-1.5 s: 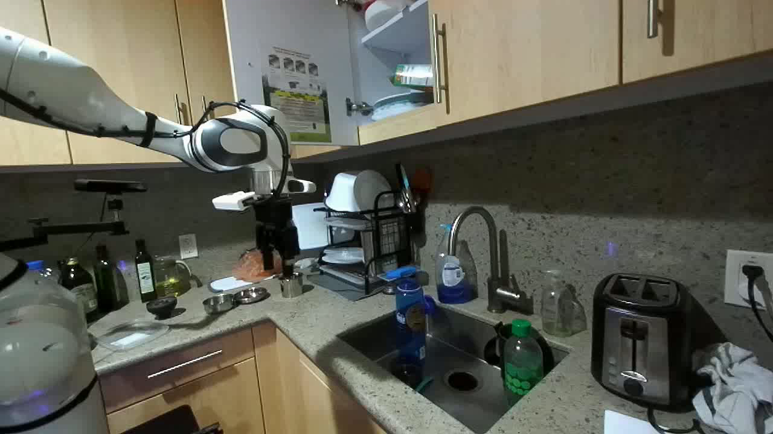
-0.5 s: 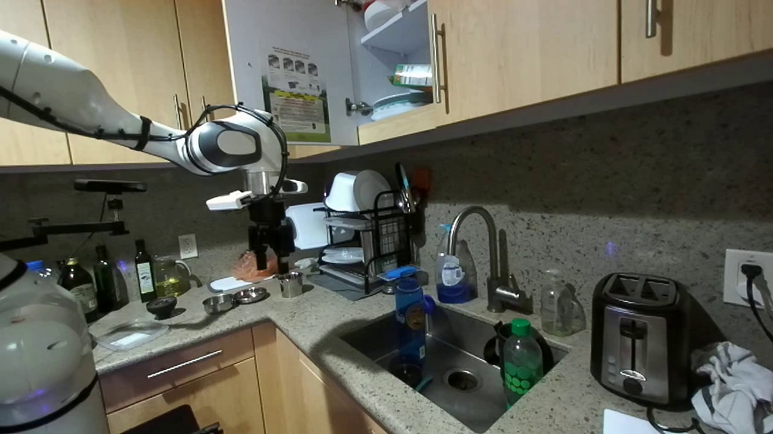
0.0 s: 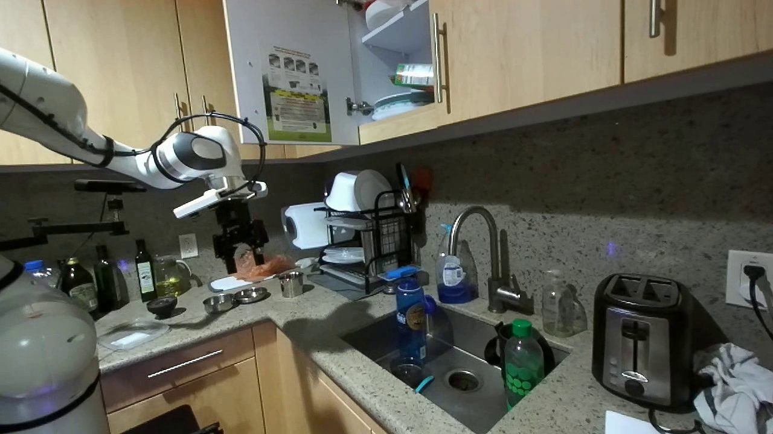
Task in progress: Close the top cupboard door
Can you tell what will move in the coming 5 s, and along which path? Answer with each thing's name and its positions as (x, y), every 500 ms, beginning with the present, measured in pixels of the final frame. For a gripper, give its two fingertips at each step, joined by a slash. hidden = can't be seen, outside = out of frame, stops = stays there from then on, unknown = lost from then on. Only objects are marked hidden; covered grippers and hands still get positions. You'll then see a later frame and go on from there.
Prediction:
gripper: (261, 265)/(235, 273) (260, 247)/(233, 266) (250, 214)/(228, 239) (249, 197)/(232, 220) (249, 194)/(233, 216) (249, 183)/(234, 204) (236, 158)/(224, 182) (230, 128)/(225, 148) (235, 123)/(234, 127) (250, 125)/(249, 127) (251, 123)/(251, 125)

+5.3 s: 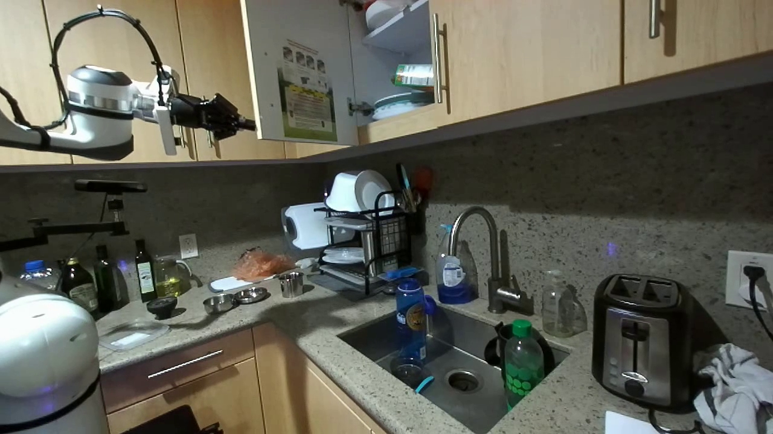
gripper: (255, 125)/(255, 127) (277, 136)/(277, 137) (287, 137)/(286, 139) (289, 131)/(289, 133) (281, 135)/(281, 137) (250, 124)/(250, 126) (251, 95)/(252, 97) (261, 107)/(262, 109) (260, 113)/(260, 114) (272, 123)/(272, 124) (283, 113)/(283, 114)

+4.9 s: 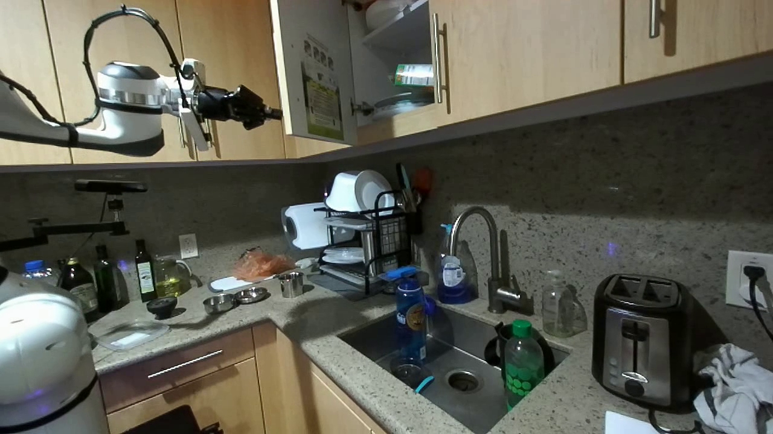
wooden cupboard door: (314, 66) (319, 66) (325, 66) (331, 65) (338, 65) (349, 65) (360, 65) (367, 65) (374, 65) (379, 65) (383, 65)
gripper: (282, 115)/(282, 116) (290, 106)/(291, 107) (305, 105)/(305, 106) (319, 100)/(319, 101) (334, 96)/(334, 97) (344, 93)/(344, 94) (344, 93)/(344, 94) (360, 99)/(360, 100) (376, 94)/(376, 95) (387, 99)/(387, 100) (400, 98)/(399, 99)

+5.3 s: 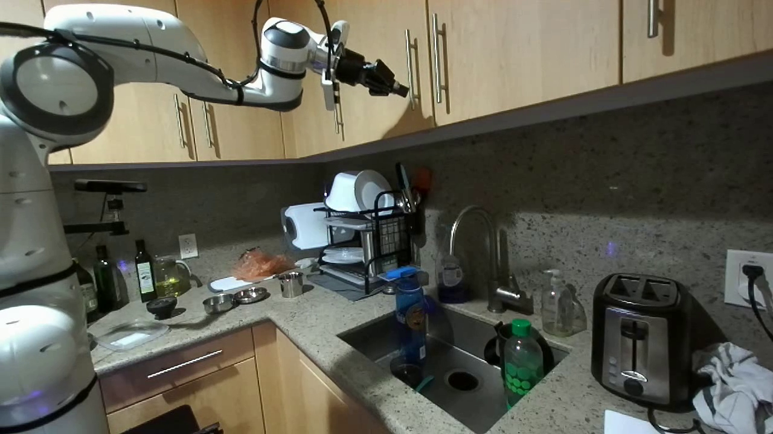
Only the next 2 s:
gripper: (407, 92)/(407, 93) (413, 91)/(413, 92) (416, 89)/(415, 90) (417, 87)/(417, 88) (389, 84)/(389, 85)

